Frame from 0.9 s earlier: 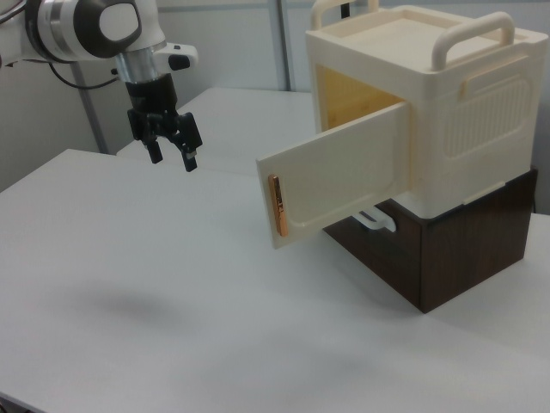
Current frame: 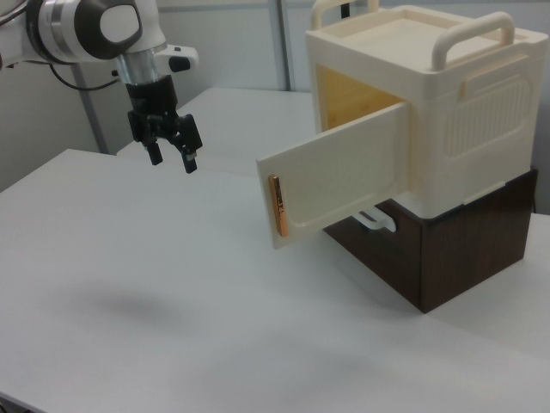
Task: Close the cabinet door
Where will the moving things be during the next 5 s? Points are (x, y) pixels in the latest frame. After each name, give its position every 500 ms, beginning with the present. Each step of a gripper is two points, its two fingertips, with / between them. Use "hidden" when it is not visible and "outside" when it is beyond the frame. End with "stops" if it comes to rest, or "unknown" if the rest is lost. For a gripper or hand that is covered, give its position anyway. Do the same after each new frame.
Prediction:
cream cabinet door with copper handle: (336, 174) (336, 174) (336, 174) (336, 174) (336, 174) (336, 174) (337, 169) (341, 146) (348, 132) (359, 127) (363, 124)
gripper: (192, 171)/(161, 164) (191, 172)/(164, 167) (184, 158)/(182, 157) (213, 118)/(213, 118) (279, 101)/(278, 100) (324, 130)/(323, 130) (313, 155)/(313, 155) (314, 103)/(313, 103) (338, 102)/(338, 102) (350, 99)/(350, 99) (351, 100)/(350, 100)

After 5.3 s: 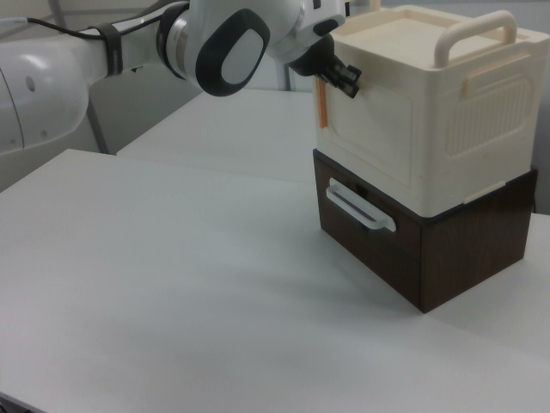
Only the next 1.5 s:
gripper: (356, 92)/(355, 92) (348, 104)/(347, 104) (256, 151)/(255, 151) (165, 168)/(162, 168)

